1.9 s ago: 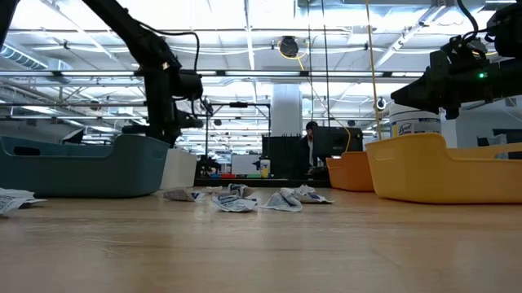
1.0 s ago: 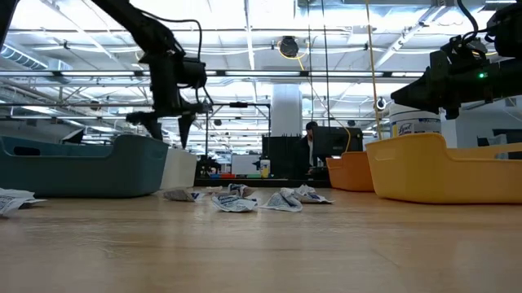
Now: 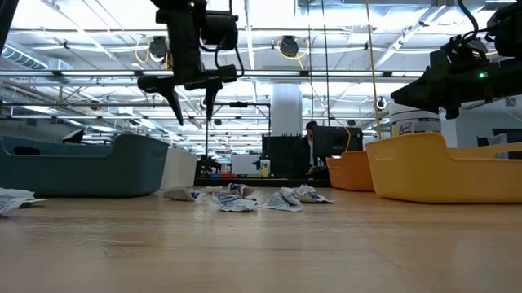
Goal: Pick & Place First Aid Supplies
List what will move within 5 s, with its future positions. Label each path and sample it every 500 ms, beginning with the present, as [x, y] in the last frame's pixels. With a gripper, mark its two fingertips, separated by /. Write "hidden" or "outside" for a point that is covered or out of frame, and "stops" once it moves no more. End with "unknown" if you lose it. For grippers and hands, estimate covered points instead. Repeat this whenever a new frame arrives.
white first aid packet: [221, 191] [221, 191] [221, 191] [221, 191] [221, 191] [232, 189] [233, 157] [223, 125] [187, 124] [169, 139] hidden
robot's left gripper: [182, 126]/[209, 123] [196, 133]/[225, 132] [198, 152]/[226, 156] [194, 182]/[222, 189] [204, 190]/[232, 194] [234, 194]/[240, 194] [258, 162]/[259, 162] [226, 129]/[227, 129] [189, 123]/[189, 123] [167, 151]/[167, 151] [163, 169]/[166, 169]

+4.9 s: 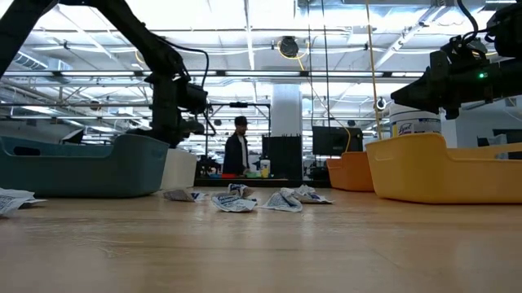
white first aid packet: [301, 191] [301, 191] [301, 191] [301, 191] [301, 191] [301, 191] [301, 191] [301, 191] [296, 189] [261, 147] [191, 126]
robot's left gripper: [163, 169]/[164, 169] [161, 155]/[178, 152] [177, 132]/[187, 124] [183, 131]/[176, 122] [238, 132]/[230, 124] [277, 135]/[272, 127] [299, 166]/[294, 162] [305, 189]/[302, 191] [301, 192]/[301, 192] [270, 132]/[270, 132] [196, 127]/[196, 127]

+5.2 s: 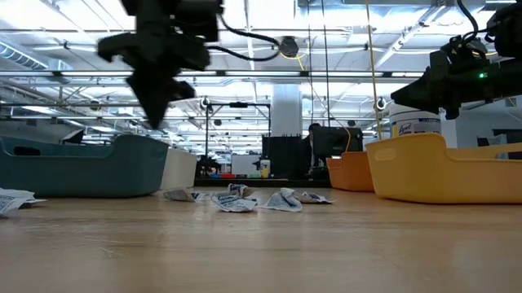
white first aid packet: [153, 125] [95, 155] hidden hidden hidden hidden hidden hidden hidden hidden hidden
white first aid packet: [314, 198] [314, 198] [314, 198] [314, 198] [314, 198] [314, 198] [314, 198] [314, 198] [316, 192] [291, 151] [239, 130]
robot's left gripper: [156, 129]/[156, 129] [101, 162]/[101, 162] [109, 179]/[105, 179] [137, 142]/[122, 137] [175, 123]/[160, 114] [253, 130]/[249, 121] [299, 160]/[304, 155] [307, 196]/[318, 198] [313, 201]/[314, 201] [294, 156]/[294, 156] [235, 129]/[235, 129]

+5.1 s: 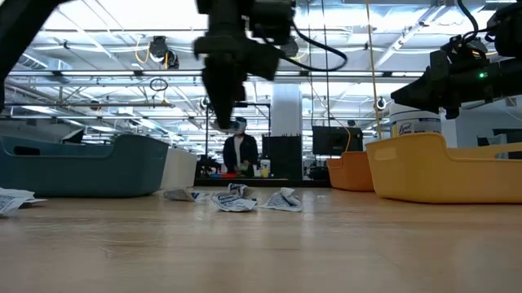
white first aid packet: [227, 126] [135, 126] hidden hidden hidden hidden hidden hidden hidden hidden hidden
white first aid packet: [282, 201] [282, 201] [282, 201] [282, 201] [282, 201] [282, 201] [282, 201] [282, 201] [281, 201] [274, 179] [264, 127]
robot's left gripper: [221, 129]/[220, 129] [130, 133]/[130, 133] [95, 166]/[95, 166] [98, 175]/[88, 175] [118, 148]/[86, 144] [158, 123]/[126, 118] [229, 111]/[199, 103] [291, 142]/[268, 140] [298, 197]/[273, 203] [284, 200]/[281, 201] [280, 126]/[280, 125]

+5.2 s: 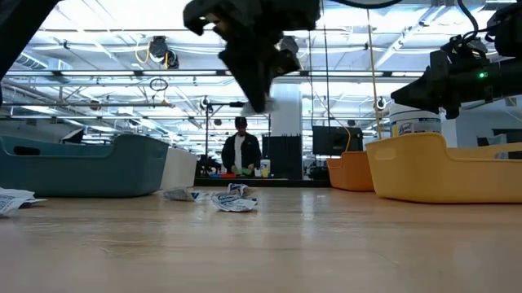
white first aid packet: [259, 106] [162, 111] hidden hidden hidden hidden hidden hidden hidden hidden hidden
white first aid packet: [240, 190] [240, 190] [240, 190] [240, 190] [240, 190] [240, 190] [240, 190] [240, 190] [240, 190] [237, 178] [197, 162]
robot's left gripper: [258, 110]/[257, 110] [165, 115]/[165, 115] [102, 135]/[102, 135] [101, 169]/[100, 169] [116, 157]/[105, 155] [147, 132]/[130, 126] [211, 131]/[201, 125] [235, 149]/[219, 145] [243, 188]/[228, 187] [235, 185]/[234, 185] [227, 138]/[227, 138]

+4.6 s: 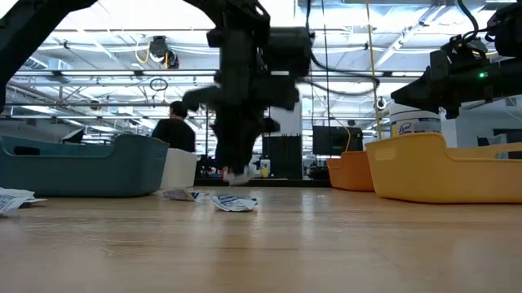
white first aid packet: [237, 175] [187, 159] [138, 142] [108, 133] hidden hidden hidden hidden hidden hidden hidden
robot's left gripper: [237, 174]/[237, 174] [217, 134]/[217, 134] [141, 128]/[141, 128] [100, 151]/[100, 151] [98, 169]/[98, 169] [106, 139]/[106, 133] [135, 118]/[138, 112] [202, 107]/[213, 96] [225, 158]/[227, 152] [229, 197]/[224, 202] [221, 198]/[220, 199]

